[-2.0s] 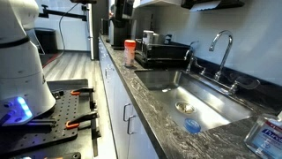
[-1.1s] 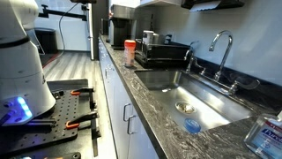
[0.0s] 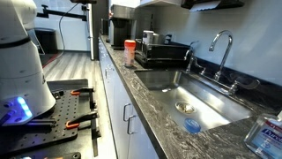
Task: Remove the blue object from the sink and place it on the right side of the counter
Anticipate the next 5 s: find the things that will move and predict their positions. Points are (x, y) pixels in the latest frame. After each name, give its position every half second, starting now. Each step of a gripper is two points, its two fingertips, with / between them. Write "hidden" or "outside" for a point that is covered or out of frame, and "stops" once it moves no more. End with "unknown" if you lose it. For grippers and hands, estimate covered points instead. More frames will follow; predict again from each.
gripper: outside outside outside/(161, 0) (200, 6)/(171, 12) (201, 6)/(172, 13) (201, 28)/(180, 34) (193, 50)/(176, 54) (190, 65)/(173, 68) (193, 65)/(176, 68) (193, 80)/(178, 85) (198, 98)/(184, 103)

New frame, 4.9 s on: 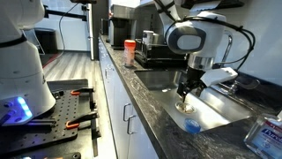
blue round plastic lid: (192, 126) (192, 126) (192, 126) (192, 126) (192, 126) (192, 126) (193, 126) (195, 126) (205, 123) (212, 112) (216, 103)
gripper: (197, 96)/(183, 101) (200, 105)/(187, 110) (195, 108)/(184, 113) (195, 110)/(183, 115) (196, 121)/(183, 126) (201, 121)/(188, 128) (199, 123)/(187, 129) (197, 125)/(189, 130) (208, 123)/(200, 129) (215, 110)/(207, 115) (217, 102)/(209, 106)

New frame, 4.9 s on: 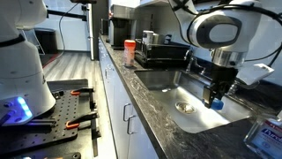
blue round plastic lid: (215, 104) (223, 100) (232, 105) (234, 108) (248, 111) (262, 111) (269, 116) (268, 125) (268, 130) hidden hidden
gripper: (217, 103)/(208, 107) (227, 99)/(215, 103) (237, 107)/(222, 108) (239, 110)/(222, 111) (257, 116)/(234, 113) (277, 112)/(251, 109) outside/(260, 117) outside/(257, 123) outside/(259, 124) outside/(257, 122) outside/(269, 111)

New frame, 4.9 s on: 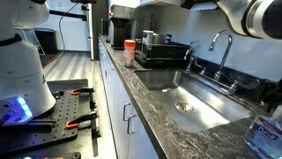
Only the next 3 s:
gripper: outside/(269, 113) outside/(258, 95) (259, 80)/(226, 80) (228, 78)/(200, 78) (226, 80)/(197, 79) (203, 80)/(179, 74) (179, 72)/(162, 65)

